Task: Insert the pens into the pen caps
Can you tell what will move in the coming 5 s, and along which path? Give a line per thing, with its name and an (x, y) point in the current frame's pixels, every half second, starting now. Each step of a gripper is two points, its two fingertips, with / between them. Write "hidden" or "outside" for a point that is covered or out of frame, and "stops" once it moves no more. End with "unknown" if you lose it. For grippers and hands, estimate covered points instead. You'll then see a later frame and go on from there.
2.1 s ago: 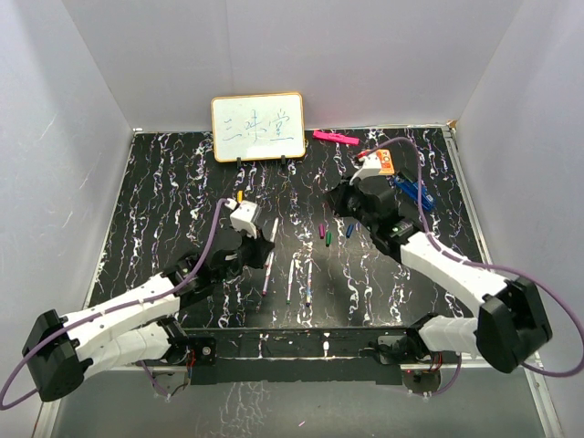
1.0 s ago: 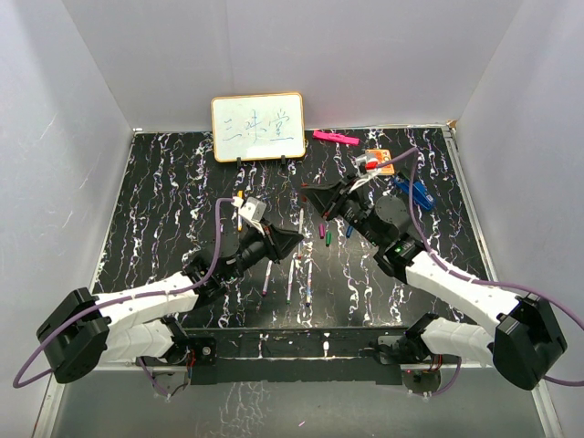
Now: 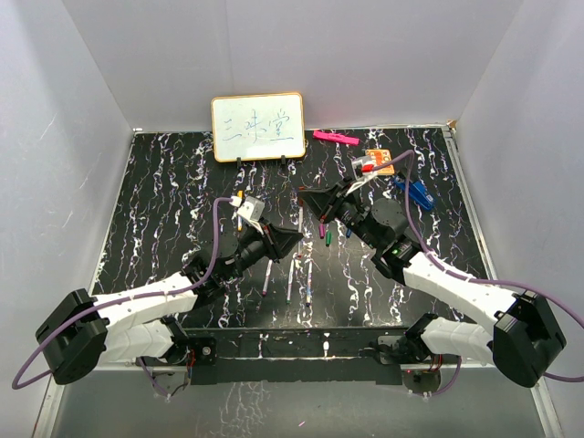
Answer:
white pen with red end: (300, 232) (299, 231) (296, 229) (292, 225) (290, 221) (284, 220) (274, 217) (265, 219) hidden (258, 211) (258, 210)
red pen cap: (300, 195) (299, 198) (296, 201) (291, 198) (288, 195) (283, 197) (273, 192) (261, 194) hidden hidden hidden
robot's left gripper: (301, 232)/(302, 233) (300, 230)/(301, 231) (296, 227)/(298, 227) (292, 220)/(293, 220) (289, 215)/(291, 216) (284, 216)/(285, 217) (274, 209)/(276, 209) (264, 212)/(266, 212) (256, 208)/(258, 208) stops
robot's right gripper: (300, 190)/(301, 189) (298, 193)/(299, 192) (294, 200)/(295, 199) (290, 196)/(292, 195) (287, 195)/(289, 194) (282, 198)/(284, 197) (266, 193)/(289, 188) (305, 167)/(336, 168) (317, 189)/(353, 193) (336, 188)/(371, 195) (337, 192)/(371, 199)

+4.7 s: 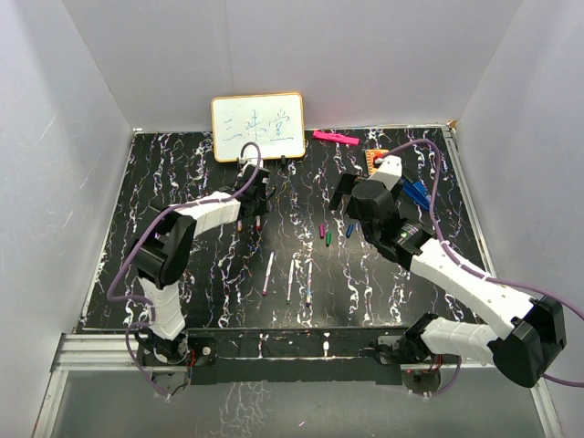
robot's left gripper: (257, 208)/(259, 208) (256, 207)/(258, 207) (250, 208)/(256, 208) (248, 208)/(257, 208) (248, 203)/(257, 202) (256, 251)/(266, 253) (259, 264)/(270, 266) (260, 267)/(271, 269) (260, 271)/(271, 273) (261, 271)/(271, 274) (265, 272)/(272, 274)
robot's right gripper: (335, 190)/(370, 197) (337, 193)/(371, 200) (337, 196)/(371, 202) (336, 196)/(370, 203) (344, 194)/(376, 204) (343, 200)/(375, 210) (341, 201)/(373, 210) stops

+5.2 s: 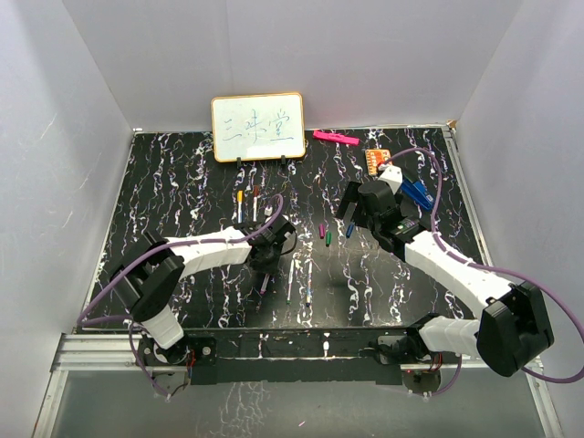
white pen with magenta end: (267, 274) (267, 275) (265, 281) (262, 284) stops
robot's right gripper: (341, 205)/(372, 214) (335, 209)/(364, 215) (321, 212)/(340, 213) (314, 220)/(333, 220) (315, 226)/(331, 225) (315, 229)/(330, 227) (313, 227)/(326, 225) (311, 227)/(321, 226) (311, 228)/(322, 227) (313, 230)/(323, 229) (317, 231)/(320, 231)

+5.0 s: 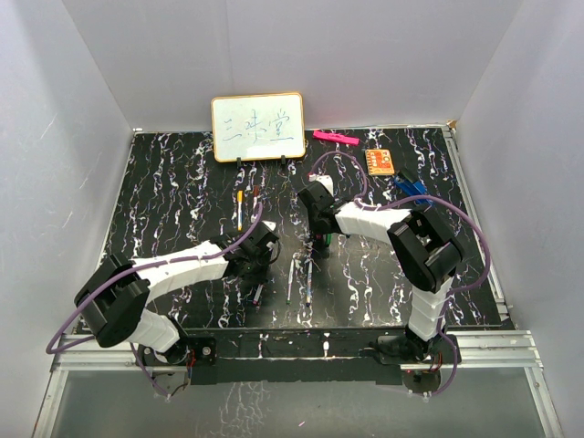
white pen with magenta end: (261, 285) (262, 284) (271, 270) (299, 258) (307, 244) (309, 239) stops
magenta pen cap: (318, 234) (318, 235) hidden (308, 205) (313, 199) (313, 198) (314, 200) (313, 202) (312, 203) stops
robot's left gripper: (262, 280)/(264, 280) (262, 280)/(264, 280) (271, 269)/(273, 269) (300, 255)/(302, 256) (309, 245)/(310, 246) (311, 239)/(312, 240) stops
robot's right gripper: (317, 231)/(320, 231) (317, 232)/(320, 231) (310, 212)/(313, 212) (308, 204)/(310, 203) (313, 192)/(315, 191) (314, 192)/(316, 191) (314, 194)/(317, 193) (314, 194)/(317, 194) (314, 197)/(316, 196) stops

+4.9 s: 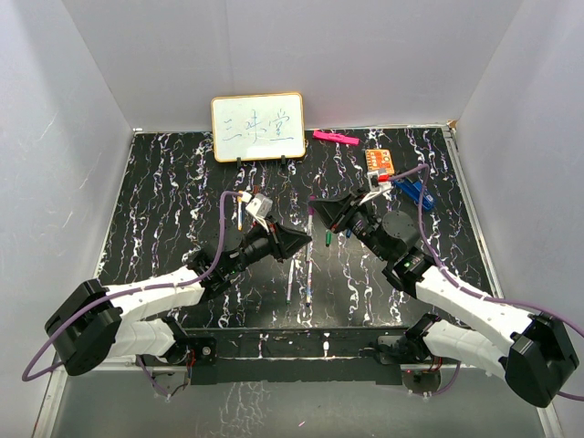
white pen with magenta end: (308, 236) (308, 235) (306, 229) (298, 225) (282, 187) (268, 189) (269, 201) (271, 207) stops
magenta pen cap: (310, 205) (308, 209) (304, 207) (296, 203) (269, 166) (258, 168) hidden hidden hidden hidden hidden
robot's left gripper: (310, 236)/(311, 237) (308, 231)/(309, 231) (306, 225)/(307, 226) (300, 224)/(302, 225) (280, 180)/(282, 180) (267, 184)/(268, 184) (265, 187)/(267, 187) (271, 201)/(273, 201) (269, 205)/(271, 205) (267, 204)/(275, 204) (263, 193)/(273, 193)
robot's right gripper: (311, 200)/(313, 199) (307, 204)/(309, 203) (303, 204)/(306, 203) (297, 209)/(300, 208) (300, 254)/(301, 253) (295, 238)/(325, 234) (328, 219)/(361, 224) (332, 220)/(365, 226) stops

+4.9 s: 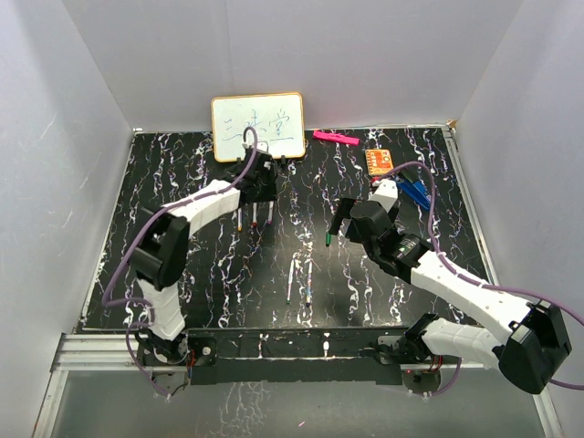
white pen with green end: (290, 281) (290, 281) (290, 281) (290, 281) (290, 281) (281, 277) (275, 274) stops
robot's left gripper: (263, 196)/(273, 195) (279, 247)/(291, 249) (284, 274)/(296, 277) (281, 282)/(294, 285) (279, 284)/(292, 288) (270, 273)/(281, 275) (272, 273)/(276, 274) (270, 275)/(273, 275) (271, 275)/(272, 276) (267, 270)/(269, 270) (272, 271)/(274, 272)
robot's right gripper: (334, 218)/(367, 224) (342, 224)/(375, 231) (345, 226)/(378, 233) (344, 226)/(377, 233) (344, 226)/(377, 233) (344, 226)/(377, 233) (344, 226)/(377, 233) (343, 226)/(376, 233) (346, 224)/(365, 228) (336, 235)/(349, 236) (325, 235)/(338, 235)

